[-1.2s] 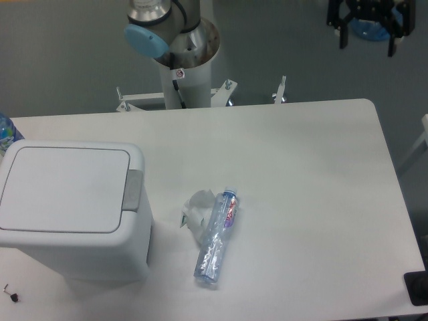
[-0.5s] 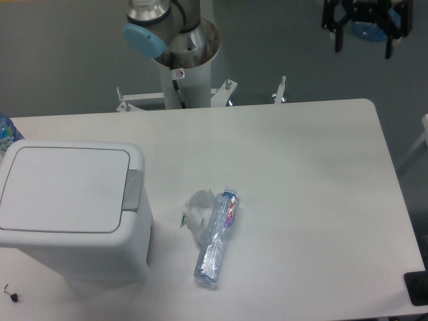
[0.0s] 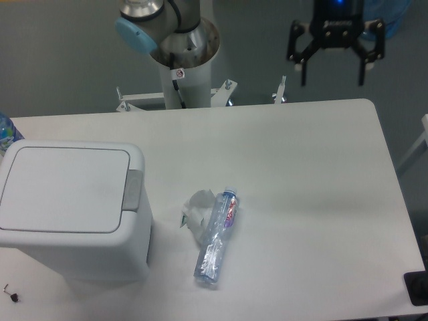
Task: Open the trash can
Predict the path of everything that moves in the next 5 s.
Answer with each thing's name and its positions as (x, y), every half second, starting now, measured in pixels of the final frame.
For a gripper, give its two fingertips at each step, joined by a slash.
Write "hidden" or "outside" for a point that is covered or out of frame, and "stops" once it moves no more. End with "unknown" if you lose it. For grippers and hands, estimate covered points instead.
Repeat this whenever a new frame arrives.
white trash can lid: (64, 190) (64, 190) (64, 190) (64, 190) (64, 190) (64, 190) (64, 190) (64, 190) (64, 190) (44, 179) (17, 166)
gripper: (357, 83)/(304, 84) (306, 130)/(254, 130) (259, 166)/(208, 166) (221, 187)/(170, 185) (204, 191)/(153, 189) (195, 192)/(145, 189) (192, 192)/(142, 190) stops

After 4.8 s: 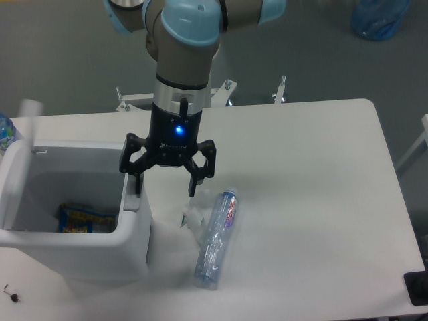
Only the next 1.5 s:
white trash can lid: (19, 166) (13, 167) (8, 168) (5, 169)
gripper: (190, 193)/(140, 191) (190, 190)/(138, 186) (268, 165)/(214, 172) (322, 147)/(270, 154)

